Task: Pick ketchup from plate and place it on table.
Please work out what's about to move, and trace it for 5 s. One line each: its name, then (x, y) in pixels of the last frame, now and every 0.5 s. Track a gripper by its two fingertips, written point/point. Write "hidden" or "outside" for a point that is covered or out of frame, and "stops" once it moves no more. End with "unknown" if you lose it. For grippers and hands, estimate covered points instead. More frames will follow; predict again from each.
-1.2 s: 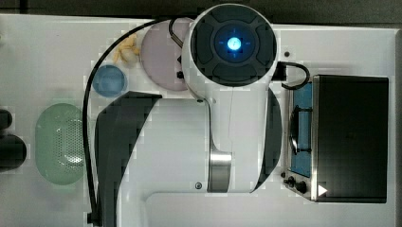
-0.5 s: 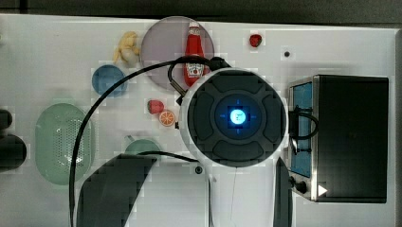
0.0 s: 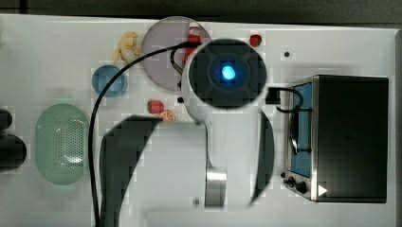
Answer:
red ketchup bottle: (194, 55) (194, 55) hidden hidden hidden (188, 51) (187, 50) (185, 48) hidden hidden (217, 96)
gripper: (225, 124)/(195, 96) (215, 102)/(186, 83) (215, 93)/(186, 83) (210, 79)/(182, 73) (207, 72)/(181, 68) (205, 64)/(180, 62) (200, 62)/(183, 60) (199, 63)/(181, 61) (213, 66)/(192, 63) (239, 84)/(213, 76) (228, 128)/(210, 122)

